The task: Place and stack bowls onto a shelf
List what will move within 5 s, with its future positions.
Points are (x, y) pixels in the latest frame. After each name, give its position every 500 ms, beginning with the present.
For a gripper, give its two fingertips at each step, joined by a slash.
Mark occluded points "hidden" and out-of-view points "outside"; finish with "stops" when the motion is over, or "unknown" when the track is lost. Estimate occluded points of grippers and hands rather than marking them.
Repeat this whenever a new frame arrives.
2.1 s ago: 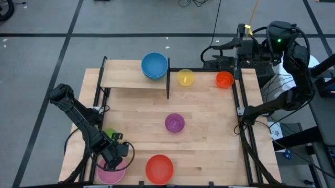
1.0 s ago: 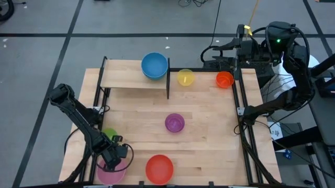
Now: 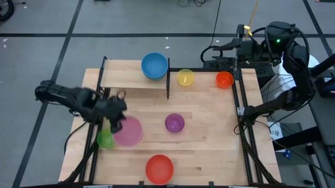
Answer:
pink bowl: (127, 131) (135, 89) (149, 65) (152, 66) stops
robot's left gripper: (126, 117)/(126, 118) (129, 76)/(129, 76) (141, 53)/(141, 53) (147, 54)/(147, 54) (149, 50)/(150, 53) (145, 48)/(146, 51) (135, 62)/(136, 65) (128, 86)/(128, 89) (129, 110)/(129, 113) (142, 131)/(142, 134) (144, 148)/(144, 151)
robot's right gripper: (212, 56)/(213, 50) (212, 56)/(213, 50) (207, 61)/(207, 55) (205, 62)/(205, 56) (205, 62)/(205, 56) (207, 67)/(207, 62) (204, 90)/(202, 85) (185, 113)/(183, 108) (180, 107)/(180, 102) (181, 106)/(181, 101) (183, 106)/(182, 101)

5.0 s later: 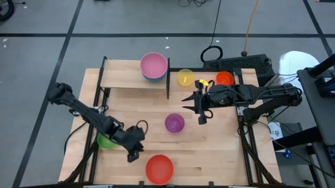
red bowl: (160, 169) (160, 169) (160, 169) (159, 169) (159, 169) (156, 169) (156, 137) (155, 105) (151, 74) (150, 60) (153, 62)
robot's left gripper: (144, 148)/(144, 151) (149, 155)/(149, 158) (152, 157)/(152, 159) (152, 156)/(152, 159) (153, 156)/(154, 159) (156, 157)/(156, 157) (158, 142)/(158, 142) (153, 101)/(154, 102) (138, 58)/(138, 58) (141, 49)/(141, 49) (146, 54)/(147, 54)
robot's right gripper: (183, 106)/(182, 101) (183, 106)/(182, 101) (183, 106)/(183, 101) (183, 106)/(183, 101) (183, 106)/(183, 101) (183, 106)/(183, 101) (188, 103)/(188, 98) (200, 96)/(200, 90) stops

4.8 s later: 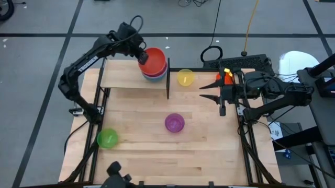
robot's left gripper: (145, 52)/(145, 53) (146, 53)/(148, 55) (141, 49)/(144, 52) (136, 67)/(138, 71) (125, 96)/(126, 100) (114, 112)/(117, 114) (110, 129)/(113, 131) (114, 136)/(117, 138) (115, 139)/(118, 141) (114, 138)/(117, 139) (116, 136)/(119, 138)
robot's right gripper: (200, 95)/(200, 89) (200, 94)/(200, 89) (200, 95)/(200, 89) (197, 107)/(196, 102) (190, 117)/(188, 113) (183, 114)/(182, 109) (185, 111)/(183, 106) stops

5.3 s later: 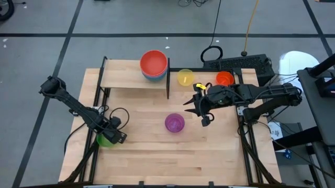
small green bowl: (107, 137) (107, 129) (108, 121) hidden hidden (116, 72) stops
robot's left gripper: (116, 136)/(118, 138) (118, 138)/(118, 138) (116, 123)/(116, 123) (117, 97)/(117, 97) (122, 81)/(122, 81) (123, 78)/(123, 78) (123, 76)/(125, 77) (120, 75)/(121, 77) (117, 82)/(119, 83) (114, 84)/(115, 86) (114, 84)/(115, 86)
robot's right gripper: (185, 110)/(184, 105) (185, 110)/(184, 105) (185, 110)/(184, 105) (185, 110)/(184, 105) (185, 110)/(184, 105) (185, 110)/(184, 105) (185, 110)/(184, 105) (188, 112)/(187, 107) (185, 125)/(184, 121) (180, 132)/(178, 128) (177, 135)/(175, 131)

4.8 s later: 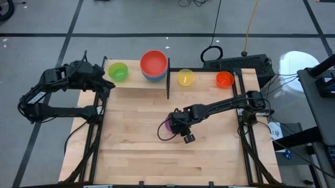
small purple bowl: (175, 123) hidden (169, 125) (169, 128) (169, 134) (169, 135) (170, 136) (170, 139) (170, 142) (170, 142) (169, 140)
robot's left gripper: (114, 84)/(115, 86) (114, 84)/(115, 86) (114, 86)/(115, 88) (124, 103)/(124, 105) (147, 116)/(146, 119) (158, 129)/(156, 131) (159, 135)/(157, 138) (160, 135)/(158, 137) (160, 136)/(157, 138) stops
robot's right gripper: (179, 134)/(177, 130) (175, 135)/(174, 132) (172, 132)/(172, 132) (174, 136)/(174, 136) (176, 140)/(176, 140) (177, 142)/(177, 142) (178, 142)/(178, 142) (179, 145)/(179, 145) (181, 147)/(181, 147) (181, 149)/(181, 149) (178, 146)/(178, 146)

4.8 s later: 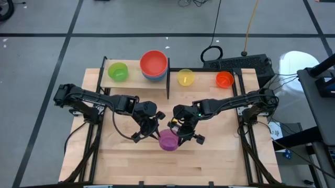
robot's left gripper: (160, 138)/(157, 140) (159, 137)/(157, 139) (158, 136)/(156, 139) (158, 137)/(156, 138) (159, 132)/(157, 134) (159, 129)/(157, 131) (160, 129)/(158, 131) (160, 130)/(158, 132) (160, 134)/(158, 136) stops

